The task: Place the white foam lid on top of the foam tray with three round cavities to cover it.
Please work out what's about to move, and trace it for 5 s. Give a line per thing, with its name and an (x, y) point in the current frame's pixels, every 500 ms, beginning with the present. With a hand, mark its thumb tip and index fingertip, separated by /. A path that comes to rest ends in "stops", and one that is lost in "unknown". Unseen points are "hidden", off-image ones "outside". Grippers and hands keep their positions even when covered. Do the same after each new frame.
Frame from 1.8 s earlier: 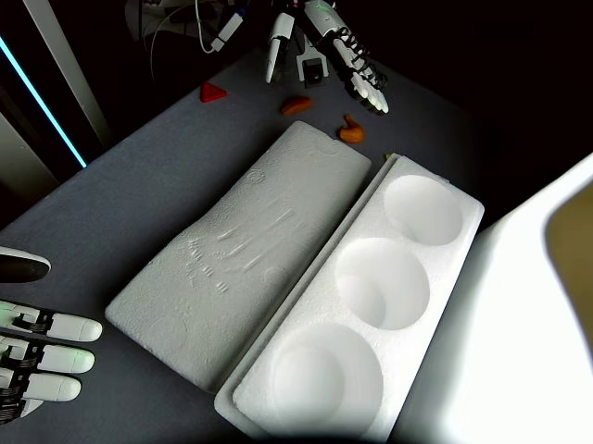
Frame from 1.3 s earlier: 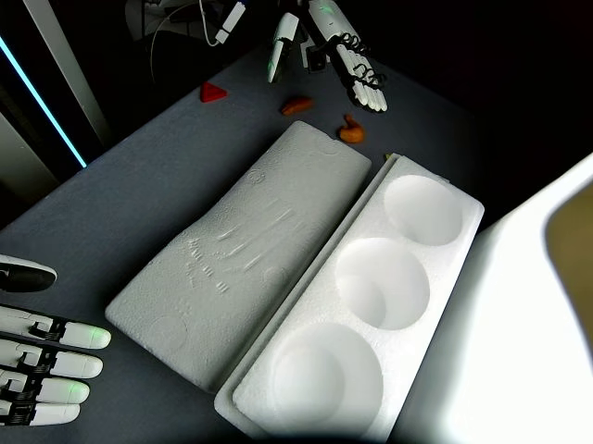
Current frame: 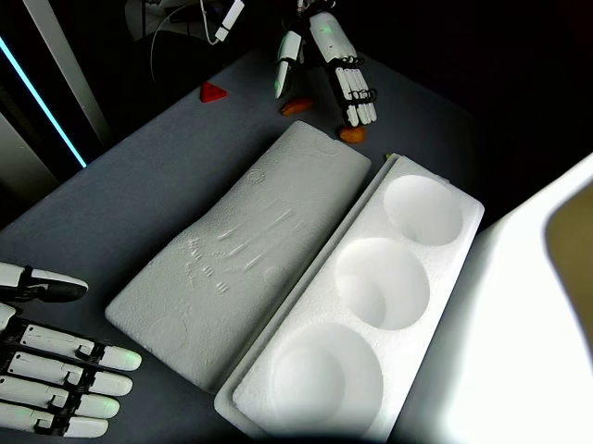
white foam lid: (239, 256) (239, 256) (239, 256) (238, 258) (238, 258) (240, 244) (240, 231) (238, 222) (242, 218) (260, 228) (287, 243)
left robot hand: (87, 288)/(141, 361) (91, 300)/(141, 377) (104, 298)/(153, 377) (111, 293)/(161, 374) (114, 299)/(162, 368) (112, 288)/(151, 346) (96, 274)/(133, 333) (75, 262)/(113, 327) (62, 255)/(99, 326) (69, 260)/(105, 338) (94, 279)/(129, 361)
right robot hand: (278, 97)/(354, 126) (273, 102)/(349, 132) (271, 108)/(347, 139) (269, 113)/(343, 144) (277, 117)/(344, 145) (283, 106)/(351, 130) (285, 87)/(359, 105) (286, 67)/(367, 77) (292, 52)/(381, 55) (310, 53)/(408, 45) (330, 64)/(435, 48)

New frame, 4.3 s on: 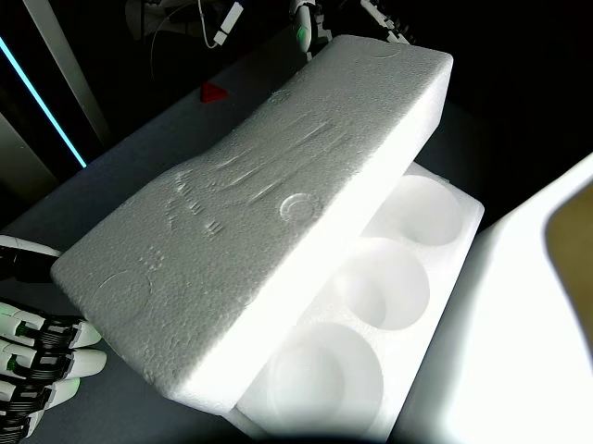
white foam lid: (253, 225) (275, 236) (315, 258) (347, 277) (359, 288) (365, 293) (375, 294) (375, 292) (363, 292) stops
left robot hand: (65, 256)/(102, 332) (79, 270)/(113, 352) (129, 299)/(166, 380) (171, 331)/(211, 412) (190, 358)/(234, 439) (198, 365)/(244, 442) (207, 361)/(255, 442) (198, 347)/(254, 442) (180, 341)/(243, 440) (178, 348)/(240, 442) (178, 350)/(239, 442)
right robot hand: (304, 51)/(398, 48) (324, 56)/(430, 39) (342, 81)/(447, 68) (355, 101)/(458, 94) (361, 113)/(465, 113) (369, 122)/(473, 127) (370, 129)/(473, 135) (365, 130)/(467, 133) (363, 130)/(462, 131) (364, 135)/(463, 133) (365, 137)/(464, 133)

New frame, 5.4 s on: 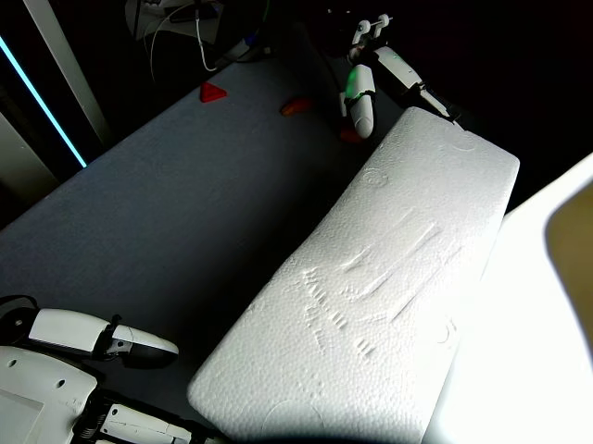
white foam lid: (367, 294) (361, 293) (359, 291) (358, 291) (361, 292) (366, 293) (363, 293) (361, 292) (361, 292) (355, 290) (346, 286)
left robot hand: (178, 352)/(239, 442) (159, 364)/(221, 442) (153, 356)/(217, 439) (151, 340)/(223, 435) (156, 340)/(224, 439) (158, 356)/(225, 442) (159, 351)/(228, 442) (160, 347)/(230, 442) (161, 346)/(231, 442) (140, 367)/(203, 442) (115, 388)/(173, 442)
right robot hand: (365, 138)/(464, 133) (356, 145)/(439, 125) (348, 130)/(440, 126) (346, 115)/(453, 124) (345, 116)/(451, 119) (348, 119)/(455, 121) (346, 118)/(453, 121) (345, 117)/(451, 120) (344, 118)/(451, 121) (342, 116)/(446, 121) (339, 113)/(441, 120)

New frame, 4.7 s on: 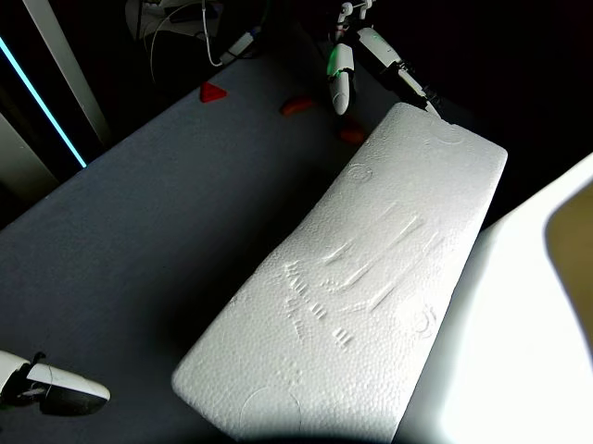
white foam lid: (346, 286) (346, 286) (346, 286) (346, 286) (347, 287) (360, 288) (374, 297) stops
left robot hand: (109, 396)/(165, 442) (119, 383)/(179, 442) (128, 371)/(193, 442) (137, 358)/(208, 442) (152, 343)/(223, 436) (160, 343)/(236, 438) (166, 356)/(232, 442) (173, 348)/(241, 442) (169, 350)/(241, 442) (165, 352)/(238, 442) (131, 343)/(200, 431)
right robot hand: (340, 114)/(441, 120) (338, 113)/(440, 120) (337, 112)/(439, 119) (335, 111)/(438, 118) (336, 110)/(439, 117) (344, 109)/(453, 111) (348, 123)/(457, 125) (347, 119)/(451, 121) (345, 129)/(435, 120) (342, 133)/(422, 120) (332, 116)/(419, 117)

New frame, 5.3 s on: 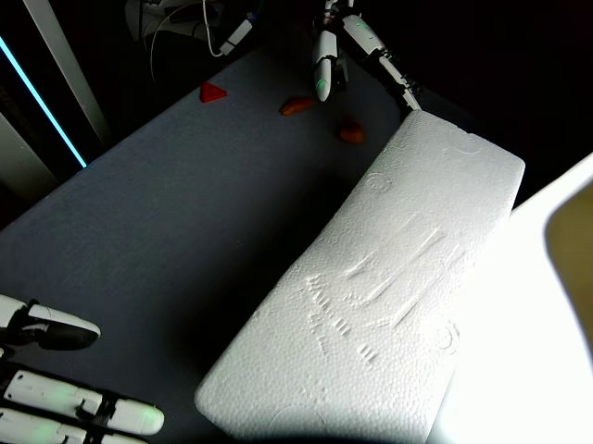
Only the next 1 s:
left robot hand: (99, 333)/(163, 421) (55, 272)/(124, 325) (29, 236)/(101, 268)
right robot hand: (322, 100)/(420, 113) (284, 80)/(375, 100) (260, 68)/(348, 92)

